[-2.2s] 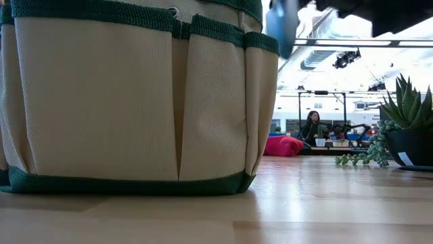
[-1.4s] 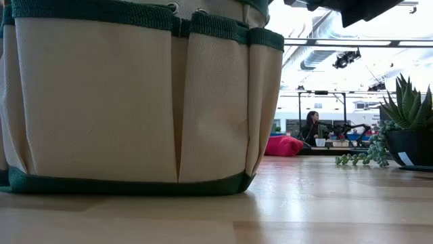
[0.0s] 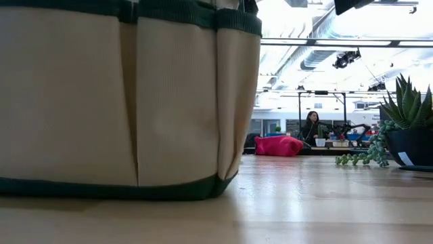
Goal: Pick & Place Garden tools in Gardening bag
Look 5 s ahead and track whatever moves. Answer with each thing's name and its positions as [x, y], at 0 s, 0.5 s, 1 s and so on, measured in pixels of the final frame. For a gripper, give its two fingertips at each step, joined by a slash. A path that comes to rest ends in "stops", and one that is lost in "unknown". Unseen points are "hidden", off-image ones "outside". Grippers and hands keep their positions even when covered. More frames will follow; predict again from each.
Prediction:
beige and green gardening bag: [103, 86] [121, 89] [142, 92] [152, 93] stops
metal trowel with wooden handle: [231, 44] [244, 59] [261, 65] [269, 64] [268, 62] stops
robot's left gripper: [140, 125]/[140, 120] [119, 122]/[122, 114] [121, 126]/[122, 119] [115, 124]/[115, 117] [116, 125]/[115, 118] [116, 125]/[116, 118] [112, 126]/[111, 119] [92, 127]/[90, 122] [87, 123]/[82, 118] [83, 94]/[73, 90] [96, 97]/[83, 96]
robot's right gripper: outside outside/[204, 4] [215, 13]/[214, 21] [217, 7]/[216, 20] outside/[212, 7] outside/[210, 0] outside outside outside outside outside

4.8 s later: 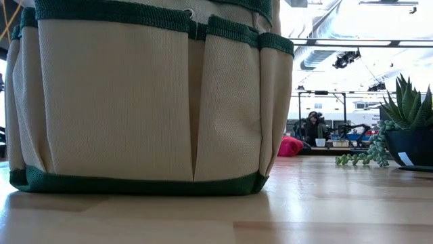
robot's left gripper: [79, 95]/[66, 90] [106, 99]/[91, 98] [99, 119]/[83, 119] [95, 129]/[80, 130] [97, 131]/[82, 132] [99, 133]/[83, 133] [97, 136]/[82, 136] [96, 142]/[81, 142] [84, 148]/[81, 148] [92, 127]/[90, 128] [126, 49]/[124, 48]
robot's right gripper: outside outside outside outside outside/[240, 0] outside/[240, 1] outside/[239, 5] [237, 4]/[233, 20] [237, 4]/[233, 20] [237, 4]/[233, 20] [235, 1]/[231, 17]

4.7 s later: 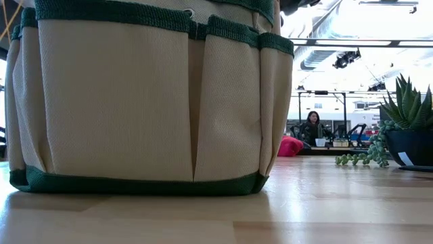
beige and green gardening bag: [149, 93] [149, 93] [149, 93] [149, 93] [149, 93] [152, 93] [159, 93] [169, 94] [181, 95] stops
metal trowel with wooden handle: [271, 61] [271, 61] [271, 61] [271, 61] [271, 61] [272, 61] [274, 61] [279, 61] [289, 60] [293, 60] [293, 60]
robot's left gripper: [104, 102]/[102, 102] [124, 25]/[123, 23] [97, 4]/[94, 0] outside [51, 1]/outside outside [89, 7]/[85, 2] [97, 14]/[94, 10] [114, 30]/[112, 26] [103, 51]/[100, 47] [101, 51]/[97, 45]
robot's right gripper: [236, 3]/[232, 19] [235, 0]/[231, 17] outside/[231, 14] outside outside outside outside stops

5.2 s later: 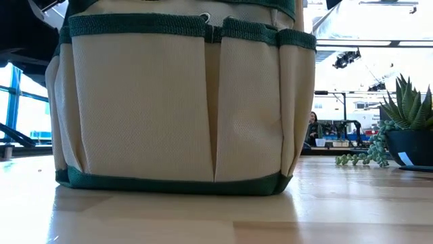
robot's left gripper: [103, 50]/[96, 41] [104, 46]/[97, 35] [106, 50]/[97, 32] [101, 55]/[84, 29] [98, 33]/[81, 4] [94, 21]/outside [95, 32]/[87, 15] [104, 34]/[104, 24] [117, 61]/[120, 52] [120, 67]/[125, 57] [117, 69]/[121, 58]
robot's right gripper: outside outside outside outside outside outside outside/[234, 7] [259, 61]/[270, 63] [271, 93]/[279, 98] [273, 112]/[282, 115] [279, 116]/[289, 118]

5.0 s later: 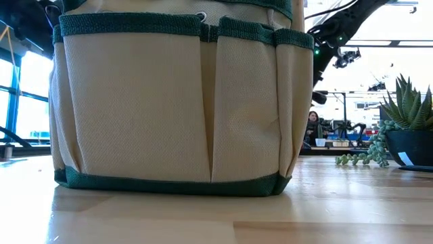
robot's right gripper: [279, 116]/[289, 118] [284, 120]/[294, 121] [282, 141]/[291, 140] [284, 149]/[293, 147] [288, 151]/[291, 150] [284, 151]/[285, 151] [280, 150]/[280, 150] [272, 148]/[273, 148] [260, 143]/[260, 143] [253, 139]/[253, 139] [247, 112]/[248, 112]

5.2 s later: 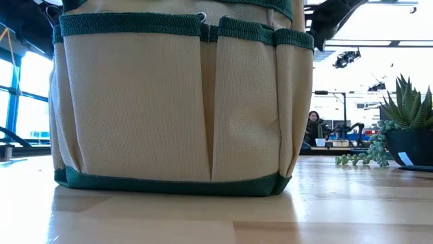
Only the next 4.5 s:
robot's left gripper: [117, 71]/[121, 62] [118, 79]/[123, 73] [131, 64]/[134, 55] [136, 58]/[142, 38] [151, 28]/[148, 7] [151, 28]/[149, 8] [152, 24]/[150, 2] [157, 4]/outside outside outside
robot's right gripper: [246, 102]/[246, 102] [241, 81]/[241, 81] [241, 75]/[241, 75] [235, 70]/[235, 70] [226, 52]/[226, 53] [221, 32]/[221, 32] [221, 25]/[220, 26] [220, 24]/[220, 24] [221, 4]/[221, 5] outside

